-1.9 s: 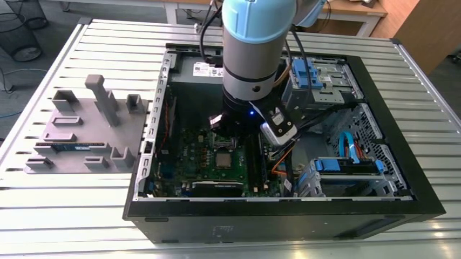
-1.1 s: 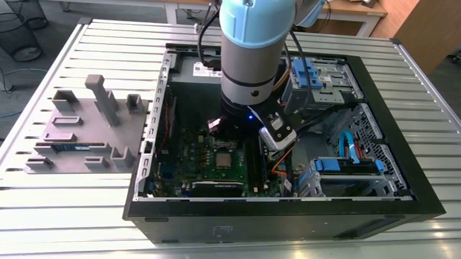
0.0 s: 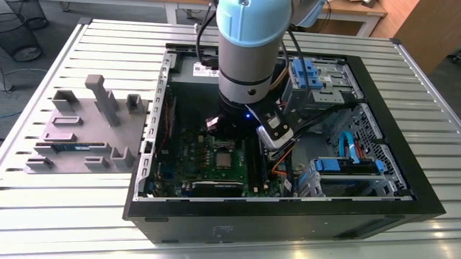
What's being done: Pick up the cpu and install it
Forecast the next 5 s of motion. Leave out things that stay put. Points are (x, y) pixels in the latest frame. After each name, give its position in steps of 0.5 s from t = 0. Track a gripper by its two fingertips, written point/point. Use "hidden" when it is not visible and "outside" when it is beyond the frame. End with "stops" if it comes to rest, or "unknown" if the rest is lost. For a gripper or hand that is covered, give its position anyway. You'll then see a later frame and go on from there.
gripper: (240, 146)/(240, 146) (242, 142)/(242, 142) (246, 140)/(245, 140) (246, 139)/(245, 139) stops

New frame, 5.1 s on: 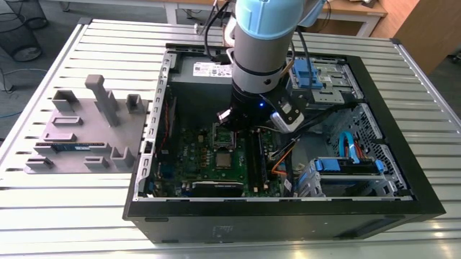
gripper: (248, 136)/(247, 136) (248, 134)/(248, 134) (248, 132)/(247, 132) (247, 131)/(247, 131) (247, 131)/(246, 131) (246, 130)/(246, 130) (245, 128)/(245, 129) stops

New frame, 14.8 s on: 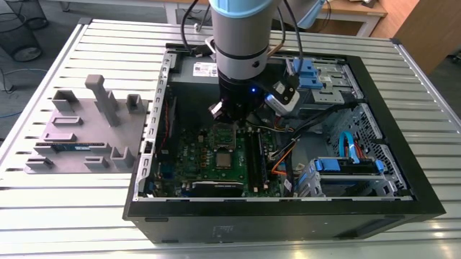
metal CPU socket load plate: (224, 139) (224, 142) (223, 145) (223, 147) (223, 151) (223, 154) (223, 157) stops
gripper: (243, 127)/(243, 127) (243, 130)/(243, 130) (243, 132)/(243, 132) (244, 133)/(243, 134) (244, 135)/(244, 136) (244, 138)/(244, 138) (244, 141)/(244, 141) (244, 142)/(244, 142) (244, 142)/(244, 142) (244, 142)/(244, 142) (239, 142)/(238, 142)

